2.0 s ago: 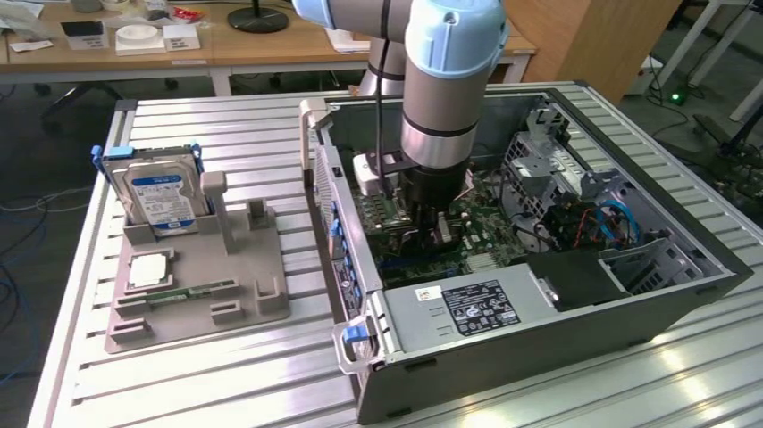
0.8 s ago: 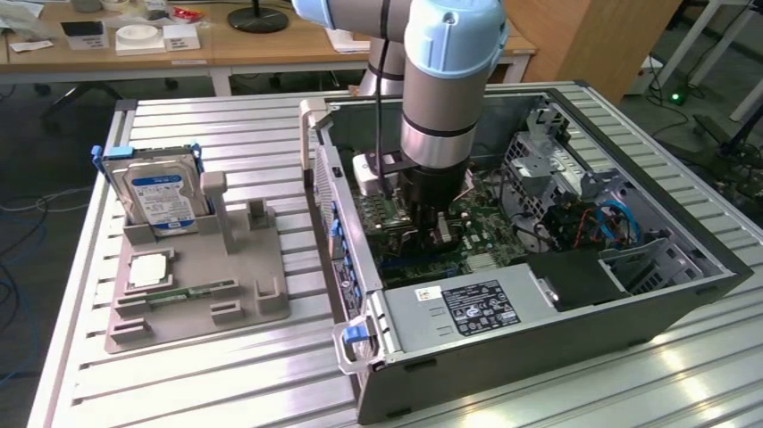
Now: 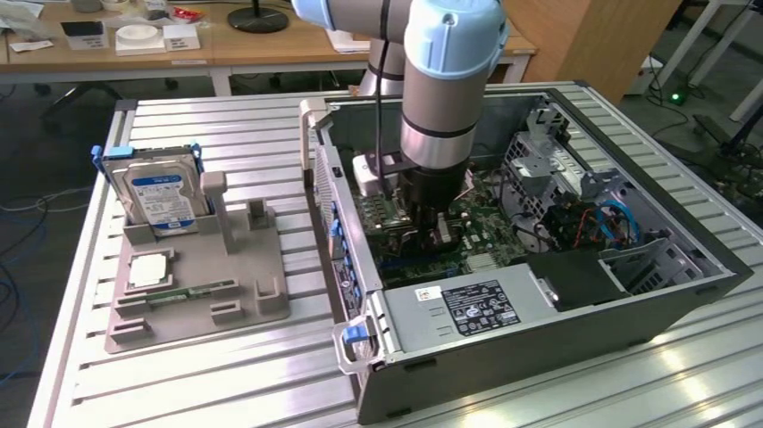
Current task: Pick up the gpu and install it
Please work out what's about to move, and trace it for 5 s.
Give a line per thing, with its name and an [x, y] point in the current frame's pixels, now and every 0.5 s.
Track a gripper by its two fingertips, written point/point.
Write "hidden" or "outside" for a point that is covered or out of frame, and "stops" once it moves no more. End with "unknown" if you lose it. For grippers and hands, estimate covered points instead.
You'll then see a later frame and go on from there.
gripper: [416, 244]/[420, 253] [416, 244]/[420, 254] [416, 245]/[420, 255] [416, 245]/[420, 255] [414, 242]/[420, 256] [416, 239]/[421, 253] [418, 232]/[424, 246] [421, 223]/[427, 237] [424, 215]/[431, 229] [425, 217]/[430, 227] [427, 222]/[428, 222]

